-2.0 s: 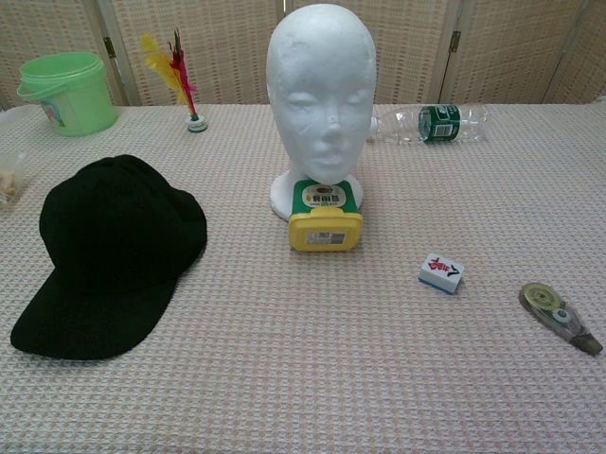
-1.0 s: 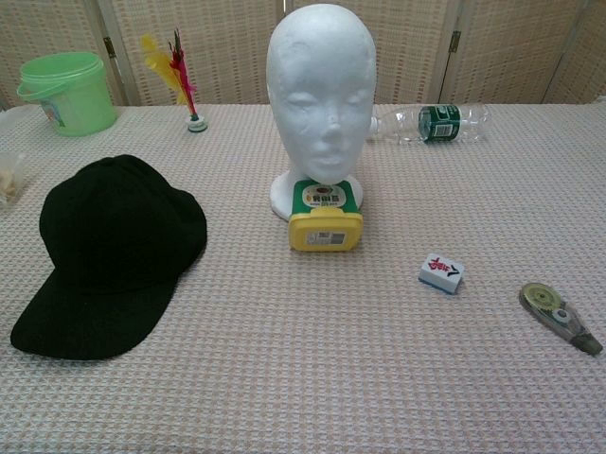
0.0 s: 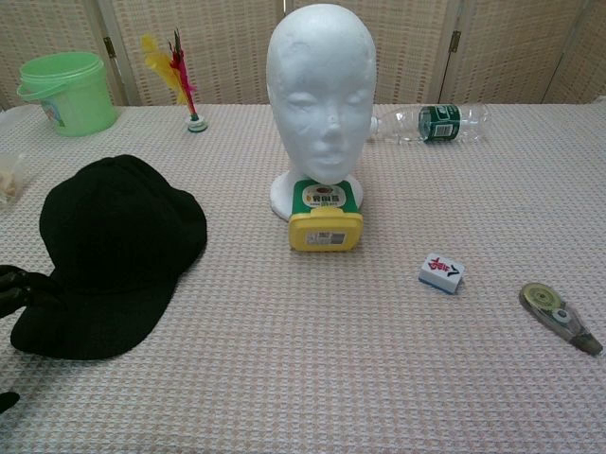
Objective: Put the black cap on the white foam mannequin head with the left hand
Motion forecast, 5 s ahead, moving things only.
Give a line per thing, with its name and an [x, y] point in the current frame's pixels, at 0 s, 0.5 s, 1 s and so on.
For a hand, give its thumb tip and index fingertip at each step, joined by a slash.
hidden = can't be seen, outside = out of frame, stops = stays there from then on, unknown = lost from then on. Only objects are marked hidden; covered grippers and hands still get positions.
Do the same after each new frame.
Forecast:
black baseball cap: [111, 254] [111, 254] [111, 254] [112, 253] [113, 252] [115, 248] [111, 229] [99, 187] [45, 125] [28, 66] [53, 9]
left robot hand: [18, 396]/[64, 306] [33, 377]/[68, 299] [47, 365]/[75, 297] [62, 350]/[78, 292] [64, 345]/[73, 298] [59, 335]/[63, 305] [54, 308]/[51, 288] [28, 248]/[17, 234] outside outside outside

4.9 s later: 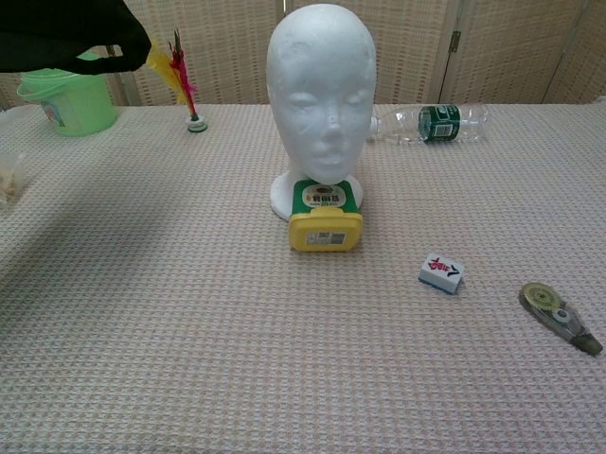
black baseball cap: [43, 11] [95, 2] [131, 0] [196, 0] [242, 0] [285, 0] [315, 15] [324, 32] [325, 39] [324, 47] [324, 52]
left robot hand: outside outside outside outside outside [252, 0]/[254, 0] [263, 26]/[264, 14] [272, 54]/[276, 32] [274, 85]/[289, 30] [241, 125]/[272, 41] [193, 146]/[226, 58]

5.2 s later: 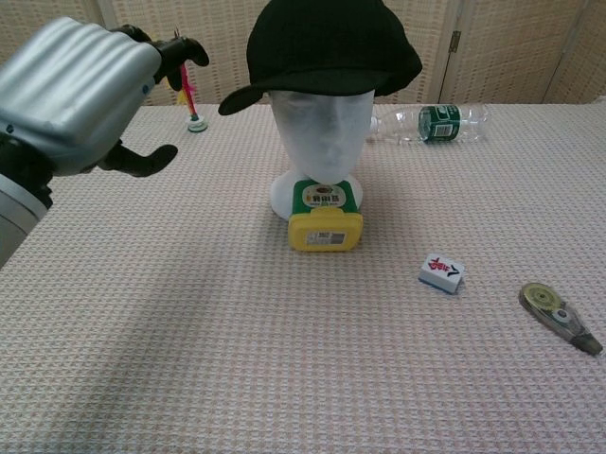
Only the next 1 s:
left robot hand: [175, 149]/[205, 62] [101, 161]/[117, 71] [27, 155]/[35, 73]

